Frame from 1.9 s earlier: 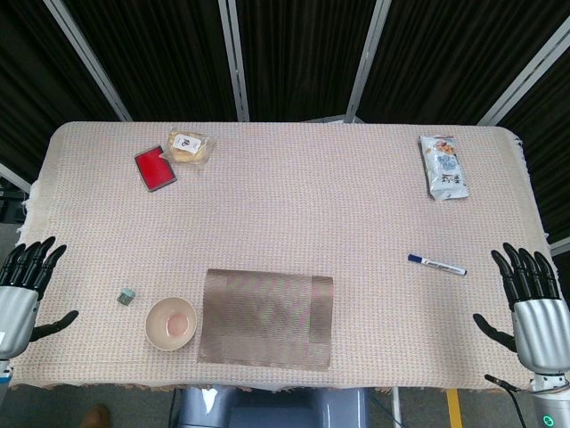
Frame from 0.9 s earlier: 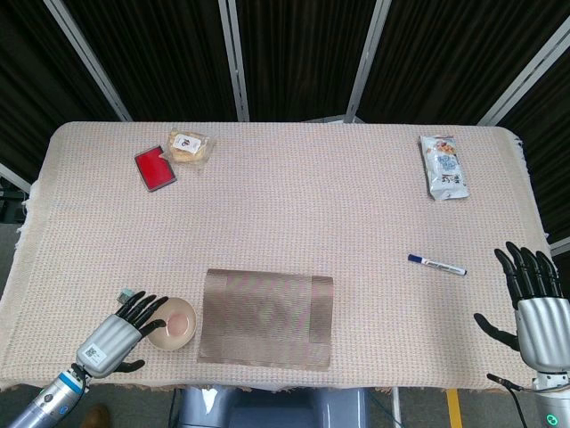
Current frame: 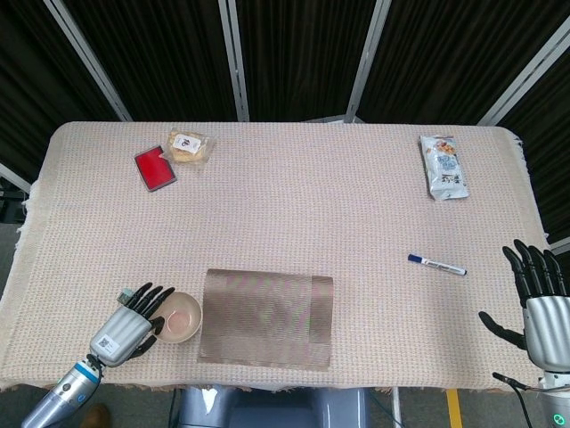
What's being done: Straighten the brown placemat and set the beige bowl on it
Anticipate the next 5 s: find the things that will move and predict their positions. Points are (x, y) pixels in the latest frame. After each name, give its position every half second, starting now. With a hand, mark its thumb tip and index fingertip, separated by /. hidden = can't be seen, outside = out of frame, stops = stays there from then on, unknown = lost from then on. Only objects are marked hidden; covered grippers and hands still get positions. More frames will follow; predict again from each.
beige bowl: (175, 317) (146, 256) (94, 226) (103, 248) (101, 245) stops
left robot hand: (155, 338)/(159, 331) (134, 284)/(134, 276) (88, 253)/(87, 245) (100, 274)/(95, 220) (154, 322)/(159, 286) (190, 355)/(201, 332) (199, 358)/(210, 338) (200, 358)/(210, 338) (201, 358)/(211, 338) (203, 355)/(212, 339) (205, 346)/(212, 338)

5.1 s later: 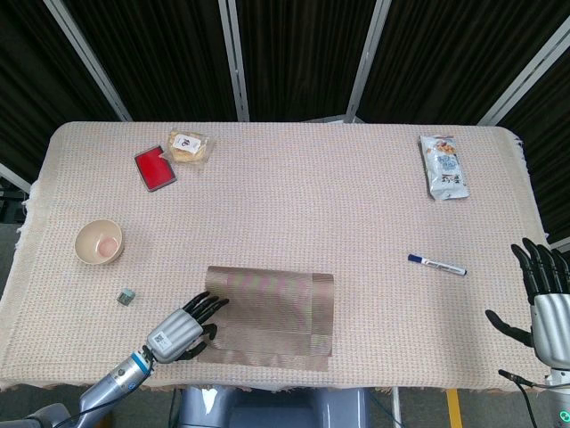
brown placemat: (267, 317) (267, 317) (265, 310) (267, 287) (267, 277) stops
left robot hand: (206, 344)/(212, 338) (214, 329)/(216, 325) (226, 249)/(230, 242) (215, 214)/(210, 172) (162, 217)/(149, 154) (68, 267)/(39, 201) (65, 286)/(41, 220) (71, 286)/(49, 221) (68, 284)/(42, 218) stops
right robot hand: (486, 311)/(512, 246) (488, 311)/(514, 245) (494, 304)/(522, 238) (496, 302)/(523, 237) (469, 310)/(475, 247) (404, 347)/(370, 295) (342, 349)/(315, 336) (313, 353)/(288, 346) (300, 355)/(274, 348) (295, 352)/(268, 345) (292, 345)/(266, 335)

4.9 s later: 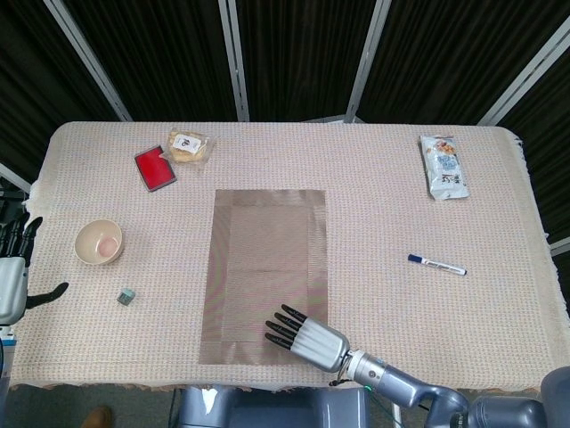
brown placemat: (267, 277) (266, 276) (269, 276) (285, 292) (305, 273) (317, 258) stops
left robot hand: (68, 284)/(42, 218) (69, 284)/(43, 218) (68, 284)/(43, 218) (70, 285)/(46, 219) (71, 285)/(48, 219) (72, 285)/(50, 220) (95, 285)/(88, 222) (169, 286)/(188, 232) (208, 290)/(230, 250) (217, 292)/(238, 255) (224, 292)/(243, 259)
right robot hand: (292, 346)/(266, 335) (290, 343)/(265, 333) (302, 345)/(297, 343) (334, 343)/(330, 341) (365, 281)/(361, 278) (373, 247)/(362, 235) (396, 247)/(375, 205) (440, 290)/(443, 227) (440, 306)/(451, 241) (442, 304)/(452, 239) (443, 302)/(454, 238)

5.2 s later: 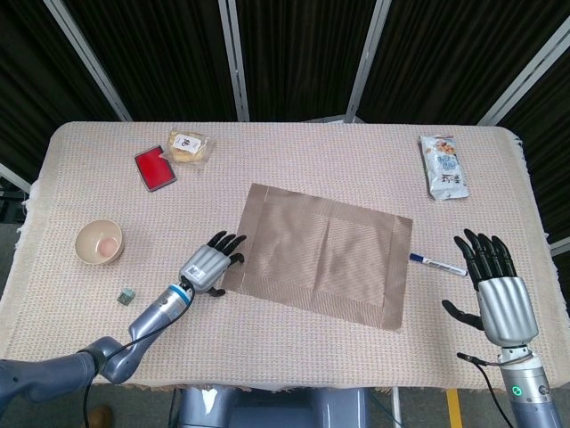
brown placemat: (319, 256) (320, 255) (320, 255) (318, 259) (307, 273) (291, 289) (274, 297) stops
left robot hand: (224, 292)/(243, 260) (229, 283)/(243, 262) (231, 282)/(238, 272) (229, 292)/(235, 282) (221, 322)/(228, 313) (206, 349)/(214, 342) (179, 348)/(191, 335) (170, 345)/(197, 307) (124, 300)/(139, 251) (91, 276)/(94, 243) (90, 268)/(91, 250)
right robot hand: (444, 302)/(455, 238) (444, 302)/(456, 237) (443, 303)/(456, 237) (443, 304)/(457, 239) (440, 307)/(452, 243) (434, 311)/(445, 247) (430, 313)/(439, 250) stops

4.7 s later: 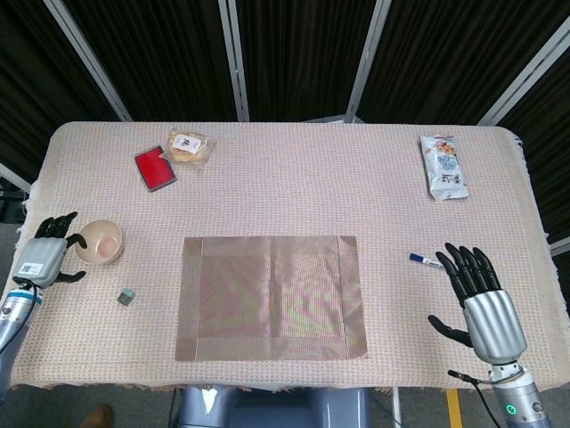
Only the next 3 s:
beige bowl: (99, 243) (100, 239) (136, 237) (184, 244) (257, 279) (265, 288) (265, 288)
left robot hand: (85, 273)/(85, 247) (94, 264)/(94, 252) (129, 262)/(130, 254) (173, 269)/(175, 263) (239, 302)/(248, 290) (230, 309)/(258, 264) (183, 276)/(195, 217)
right robot hand: (429, 317)/(437, 253) (432, 315)/(439, 251) (431, 315)/(440, 250) (433, 314)/(443, 249) (443, 310)/(456, 245) (446, 310)/(461, 244) (447, 311)/(460, 245)

